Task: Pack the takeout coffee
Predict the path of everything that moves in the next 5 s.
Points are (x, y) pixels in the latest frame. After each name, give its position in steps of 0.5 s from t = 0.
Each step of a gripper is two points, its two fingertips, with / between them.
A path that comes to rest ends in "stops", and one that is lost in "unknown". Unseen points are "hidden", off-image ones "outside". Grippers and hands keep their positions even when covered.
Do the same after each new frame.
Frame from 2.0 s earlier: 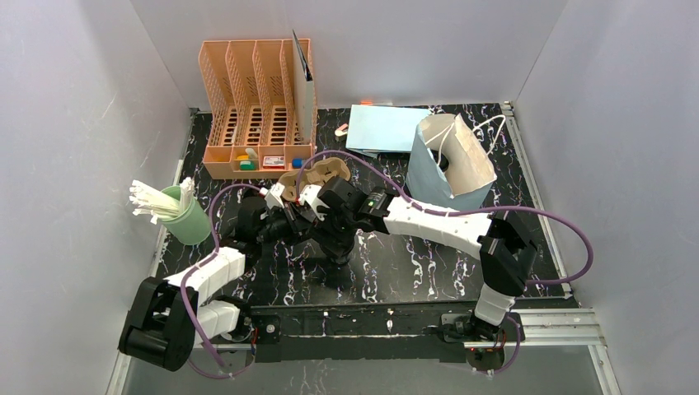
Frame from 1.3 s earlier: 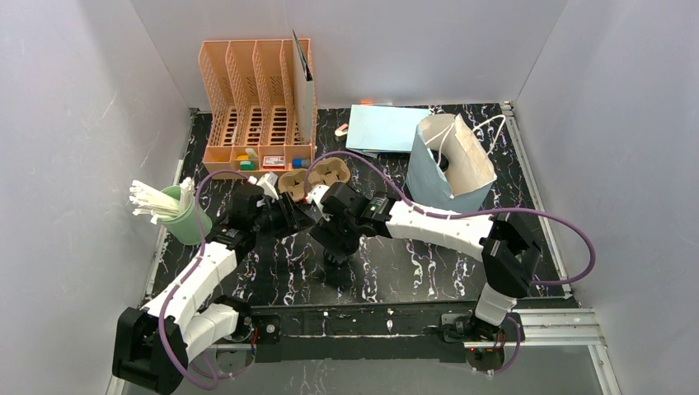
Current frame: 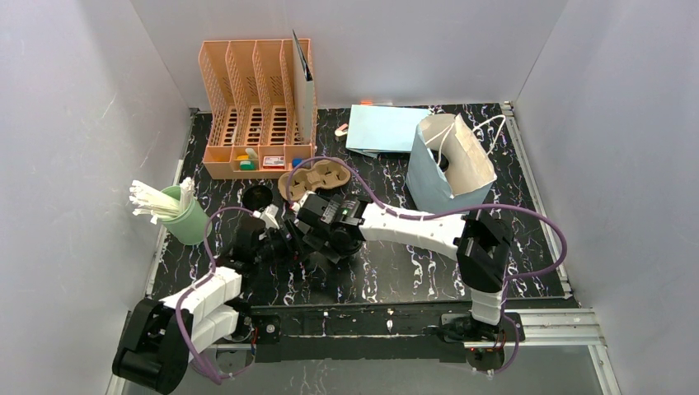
left gripper: (312, 256)/(313, 238) (330, 256)/(321, 240) (336, 261)/(323, 242) (340, 265)/(326, 244) (344, 268)/(329, 244) (346, 266)/(330, 242) (346, 264)/(330, 241) (346, 260)/(330, 237) stops
right gripper: (322, 247)/(344, 258) (335, 240)/(358, 252) (336, 235)/(360, 249) (334, 235)/(357, 250) (332, 235)/(356, 251) (331, 235)/(355, 251) (332, 233)/(356, 249) (336, 225)/(359, 241) (343, 218)/(364, 233) (356, 211)/(370, 224) (355, 212)/(369, 225)

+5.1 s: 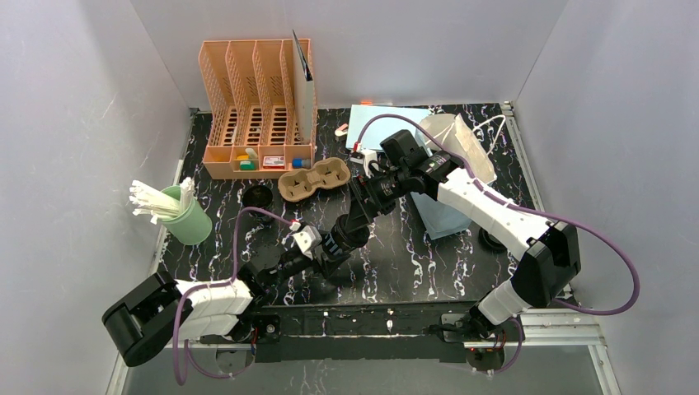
black lidded coffee cup: (344, 237) (344, 237) (345, 237) (347, 237) (351, 238) (364, 246) (365, 252) stops
left gripper: (347, 258)/(329, 236) (347, 258)/(329, 236) (349, 258)/(330, 235) (351, 260)/(332, 233) (352, 260)/(333, 231) (344, 250)/(323, 231) (329, 243)/(308, 226) (328, 241)/(310, 221) (339, 237)/(327, 217) (352, 232)/(346, 216) (354, 235)/(350, 221)
right gripper: (355, 212)/(369, 225) (355, 212)/(369, 225) (355, 212)/(370, 226) (355, 214)/(371, 227) (355, 216)/(372, 229) (352, 233)/(375, 244) (349, 245)/(373, 254) (348, 243)/(372, 253) (358, 235)/(374, 249) (370, 226)/(376, 245) (365, 230)/(372, 248)

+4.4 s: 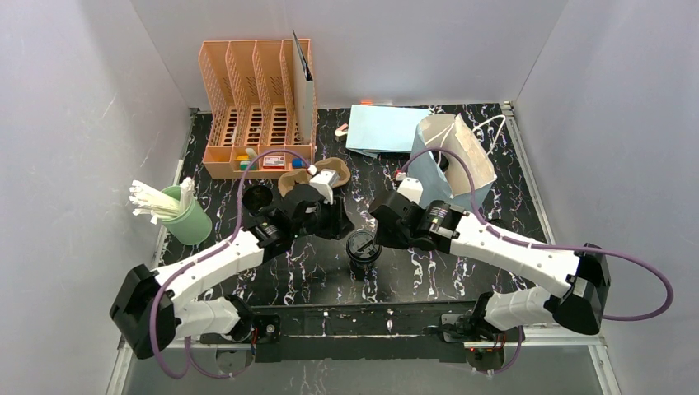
left gripper: (352, 231)/(345, 215) (354, 235)/(349, 220) (356, 238)/(353, 226) (356, 239)/(353, 227) (354, 241)/(351, 228) stops
right gripper: (370, 226)/(377, 244) (365, 230)/(373, 247) (360, 234)/(369, 250) (359, 234)/(368, 251) (357, 232)/(366, 250) (344, 225)/(356, 246) (345, 222)/(354, 243) (354, 228)/(362, 248) stops

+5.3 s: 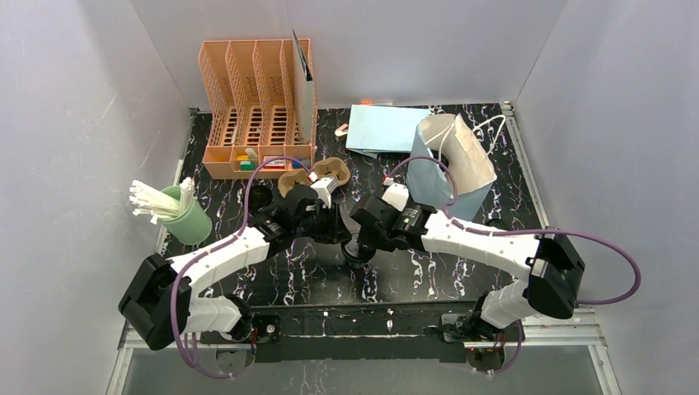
left gripper: (349, 240)/(346, 227) (346, 240)/(343, 227) (340, 230)/(334, 217) (329, 239)/(320, 224) (328, 245)/(320, 229) (334, 249)/(328, 232) (334, 249)/(329, 233) (337, 250)/(333, 234) (331, 250)/(325, 233) (327, 249)/(320, 232) (324, 245)/(311, 228)
right gripper: (354, 234)/(364, 252) (350, 236)/(359, 254) (347, 237)/(358, 255) (343, 241)/(359, 255) (340, 243)/(361, 254) stops

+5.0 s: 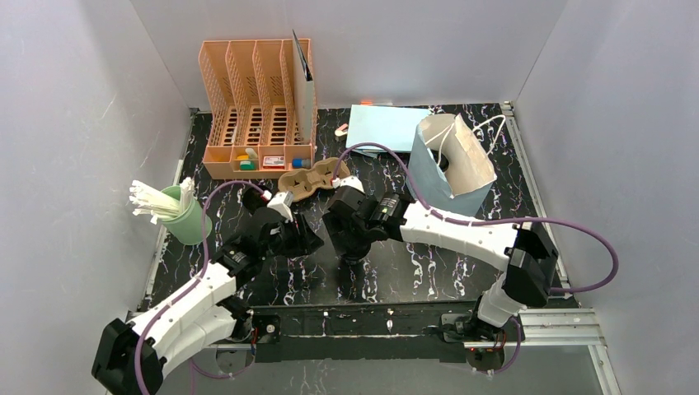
left gripper: (323, 244)/(310, 228) (328, 253)/(309, 242) (338, 259)/(318, 236) (342, 266)/(326, 238) (343, 272)/(330, 244) (344, 273)/(331, 247) (345, 272)/(331, 248) (345, 272)/(331, 248) (345, 272)/(331, 248) (346, 272)/(331, 248) (345, 273)/(333, 241)
right gripper: (336, 241)/(360, 252) (343, 238)/(369, 244) (343, 228)/(370, 235) (338, 228)/(365, 236) (334, 230)/(360, 238) (333, 230)/(359, 239) (333, 230)/(359, 239) (335, 230)/(360, 240) (335, 232)/(360, 241) stops

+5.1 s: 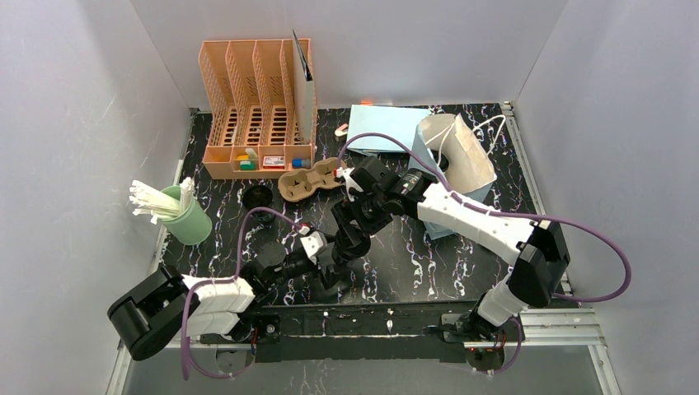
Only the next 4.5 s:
black lidded coffee cup: (349, 245) (367, 220) (407, 129) (469, 99) (478, 92) (466, 112) (455, 124) (487, 108) (499, 99) (459, 121)
light blue paper bag: (450, 175) (450, 175) (450, 175) (450, 175) (446, 175) (443, 179) (449, 185) (449, 183) (446, 181) (405, 199)
left gripper: (345, 274)/(334, 238) (349, 250)/(329, 227) (363, 209)/(346, 190) (436, 191)/(419, 164) (449, 181)/(440, 157) (417, 192)/(412, 170) (405, 190)/(399, 167) (440, 183)/(441, 156) (449, 184)/(452, 160) (409, 195)/(408, 179)
right gripper: (340, 235)/(365, 244) (355, 211)/(378, 226) (402, 140)/(413, 116) (450, 106)/(481, 93) (458, 98)/(492, 88) (451, 119)/(479, 106) (443, 133)/(467, 114) (472, 119)/(500, 104) (482, 112)/(513, 98) (447, 133)/(469, 112)

